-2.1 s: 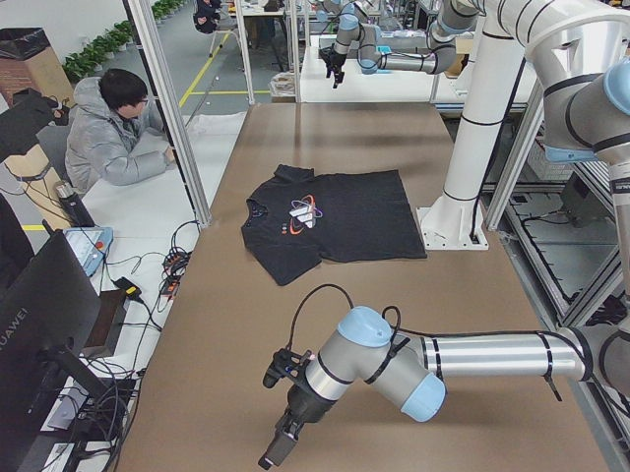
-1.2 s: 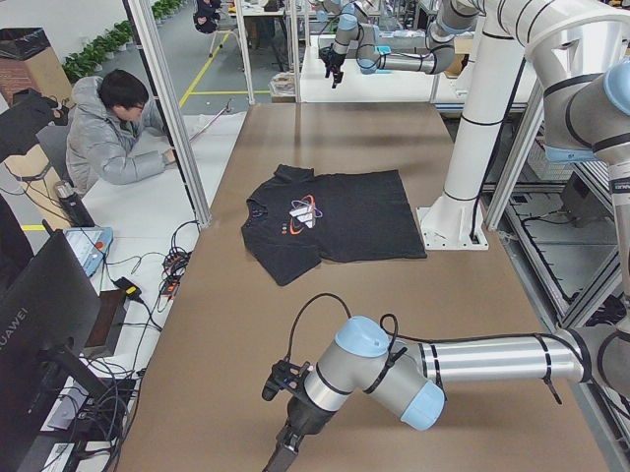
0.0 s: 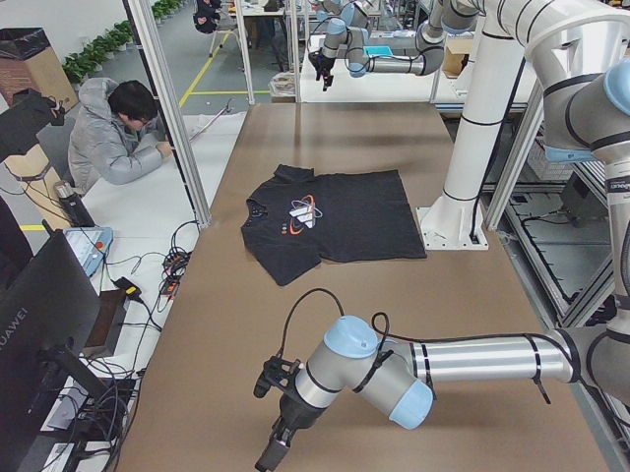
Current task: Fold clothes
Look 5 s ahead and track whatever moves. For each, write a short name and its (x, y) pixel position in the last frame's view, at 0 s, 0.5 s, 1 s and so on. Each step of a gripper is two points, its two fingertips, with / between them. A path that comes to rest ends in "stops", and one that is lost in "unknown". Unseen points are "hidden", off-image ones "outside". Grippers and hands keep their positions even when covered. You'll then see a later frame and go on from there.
left gripper: (262, 470)/(258, 466) (252, 422)/(248, 417) (258, 379)/(254, 373) (264, 335)/(259, 329) (269, 305)/(262, 299) (270, 293)/(264, 288) stops
right gripper: (324, 91)/(328, 88) (314, 99)/(318, 95) (309, 110)/(313, 106) (305, 122)/(308, 118) (299, 135)/(302, 131) (292, 150)/(295, 146) (290, 158)/(293, 155) (290, 164)/(293, 161) (293, 169)/(296, 166) stops

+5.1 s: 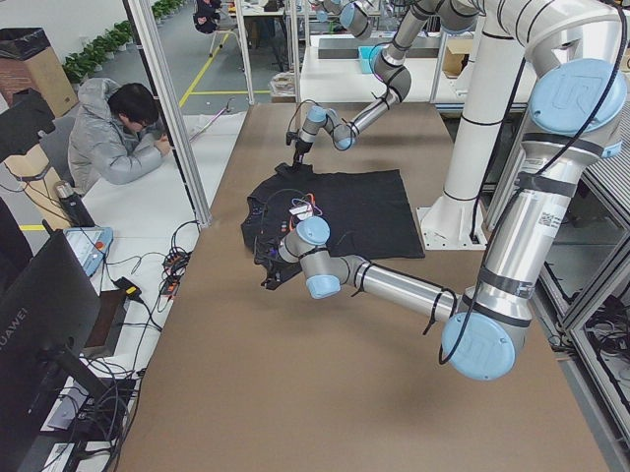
left gripper: (271, 289)/(263, 284) (271, 290)/(263, 285) (271, 291)/(263, 286) (272, 291)/(264, 286) (275, 288)/(268, 284) (278, 286)/(271, 281) (288, 281)/(281, 276) (306, 265)/(299, 262) (306, 267)/(298, 264) (305, 270)/(297, 267) (303, 277)/(295, 275)

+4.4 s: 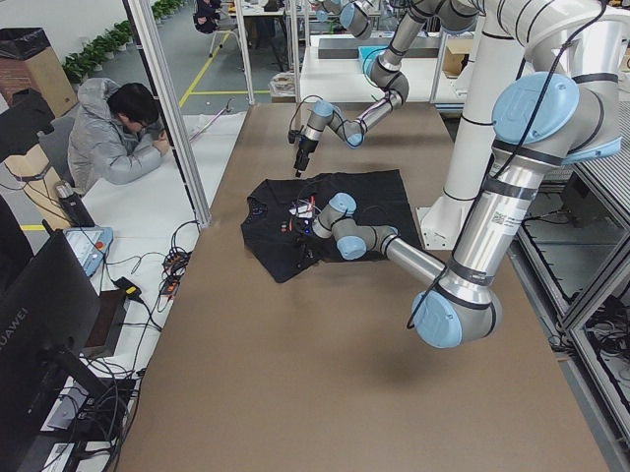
left gripper: (305, 268)/(297, 265) (304, 275)/(296, 273) (302, 281)/(294, 279) (301, 278)/(295, 276) (299, 275)/(295, 274) (297, 262)/(294, 261) (294, 241)/(291, 240) (294, 226)/(291, 225) (296, 222)/(293, 221) stops

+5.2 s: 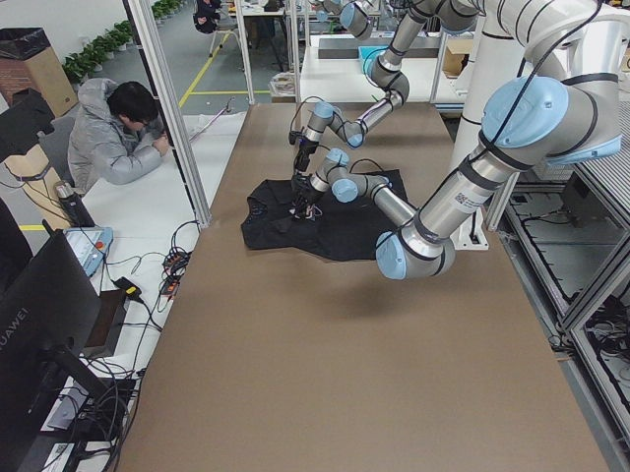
left gripper: (297, 218)/(294, 217) (296, 217)/(293, 216) (294, 217)/(291, 216) (292, 222)/(289, 221) (290, 227)/(287, 226) (288, 228)/(285, 226) (287, 224)/(283, 222) (287, 221)/(282, 219) (289, 220)/(283, 217) (293, 216)/(287, 214) (301, 211)/(295, 209)

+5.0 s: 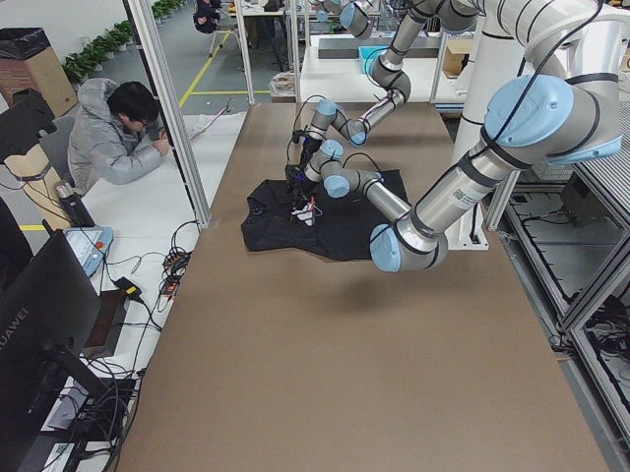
left gripper: (299, 210)/(293, 208) (318, 220)/(313, 218) (337, 228)/(331, 226) (349, 226)/(343, 224) (356, 225)/(349, 223) (356, 226)/(349, 224) (355, 227)/(349, 225) (356, 229)/(349, 227) (357, 229)/(350, 227) (368, 234)/(362, 231) (391, 243)/(384, 240)
right gripper: (301, 175)/(305, 173) (314, 171)/(318, 169) (328, 167)/(332, 165) (351, 163)/(354, 161) (370, 162)/(374, 161) (381, 165)/(385, 164) (388, 166)/(392, 165) stops

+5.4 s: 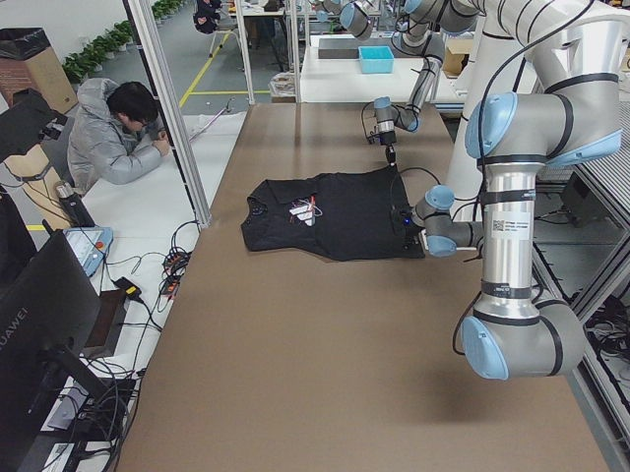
black printed t-shirt: (335, 215) (335, 215) (335, 215) (335, 215) (335, 215) (338, 213) (345, 210) (353, 207) (352, 207) (347, 210) (341, 213)
left gripper: (411, 251)/(405, 248) (419, 257)/(412, 254) (426, 263)/(419, 260) (428, 263)/(422, 260) (428, 259)/(423, 256) (428, 252)/(425, 249) (431, 238)/(428, 235) (434, 224)/(431, 221) (424, 218)/(421, 215) (408, 216)/(405, 213) (392, 215)/(389, 212)
right gripper: (392, 165)/(394, 165) (391, 165)/(393, 165) (390, 164)/(392, 164) (390, 164)/(392, 164) (390, 164)/(392, 164) (391, 160)/(393, 160) (396, 147)/(398, 146) (401, 134)/(403, 133) (392, 132)/(394, 132) (377, 136)/(379, 136) (362, 140)/(364, 140)

